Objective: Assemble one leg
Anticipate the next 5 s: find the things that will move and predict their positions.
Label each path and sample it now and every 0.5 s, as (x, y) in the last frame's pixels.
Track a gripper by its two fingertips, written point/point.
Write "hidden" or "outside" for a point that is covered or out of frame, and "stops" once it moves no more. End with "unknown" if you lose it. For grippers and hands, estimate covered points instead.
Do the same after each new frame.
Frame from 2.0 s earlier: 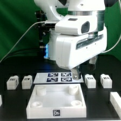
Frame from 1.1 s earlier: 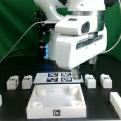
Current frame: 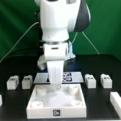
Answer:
white square tabletop: (57, 101) (57, 101) (56, 101) (56, 101) (57, 102) (81, 105) (90, 110) stops
gripper: (58, 88)/(59, 80) (57, 93)/(58, 85) (57, 90)/(57, 88) (57, 89)/(57, 88) (59, 90)/(59, 89) (83, 93)/(83, 92) (84, 97)/(84, 96) (84, 97)/(83, 96) (85, 101)/(82, 93) (85, 102)/(82, 92) (84, 99)/(83, 90)

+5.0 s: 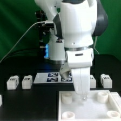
white table leg with tags: (106, 81) (106, 81) (106, 81) (106, 81) (106, 81) (106, 81) (106, 81) (110, 81) (111, 81) (111, 77) (113, 61)
gripper: (84, 99)/(83, 90) (92, 83)/(102, 77) (107, 77)/outside (102, 79)/(120, 76) (103, 77)/(120, 75) (103, 79)/outside (103, 81)/(120, 80) (107, 81)/(117, 80) (108, 81)/(116, 81) (108, 81)/(116, 80) (107, 64)/(116, 62)

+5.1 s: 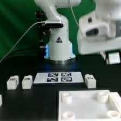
white table leg with tags: (114, 57) (116, 59) (117, 57) (115, 66) (117, 79) (112, 90) (111, 96) (113, 98) (112, 101) (111, 101) (111, 101)
gripper: (109, 57)/(118, 55) (111, 57)/(120, 55) (112, 50)/outside (109, 60)/(120, 58) (111, 73)/outside (103, 88)/(114, 87) (104, 89)/(116, 87) (106, 94)/(118, 93) (106, 95)/(118, 93) (100, 98)/outside (99, 98)/outside

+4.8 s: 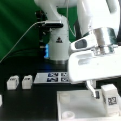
white table leg with tags: (111, 101) (111, 101) (111, 101) (111, 101) (112, 100) (113, 100) (114, 100) (113, 101) (113, 101) (113, 101) (114, 101)
gripper: (99, 98)/outside (99, 98)/outside (100, 94)/outside (100, 95)/outside (107, 95)/(120, 92) (106, 95)/(118, 94) (113, 93)/outside (113, 93)/outside (104, 93)/outside (102, 97)/outside (108, 96)/outside

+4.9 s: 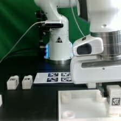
gripper: (105, 97)/outside (110, 95)/(120, 99) (112, 96)/(117, 102) (108, 96)/outside (102, 98)/outside (102, 100)/outside (107, 98)/(119, 99) (109, 96)/(113, 101) (108, 95)/outside (101, 97)/outside (103, 100)/outside

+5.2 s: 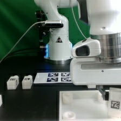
white square tabletop: (90, 110) (90, 110) (89, 110) (89, 110) (89, 110) (89, 110) (90, 110) (90, 109) (89, 108) (88, 110) (88, 110)
white table leg with tags: (115, 103) (114, 102) (113, 104) (113, 104) (113, 104) (113, 104) (114, 104) (114, 104) (114, 104) (112, 104) (112, 104)
gripper: (109, 100)/outside (110, 96)/(119, 101) (110, 96)/(114, 103) (110, 95)/outside (103, 97)/outside (96, 103)/outside (104, 101)/(117, 102) (106, 98)/(113, 103) (111, 96)/(110, 102) (111, 94)/(107, 106) (117, 86)/(114, 100)

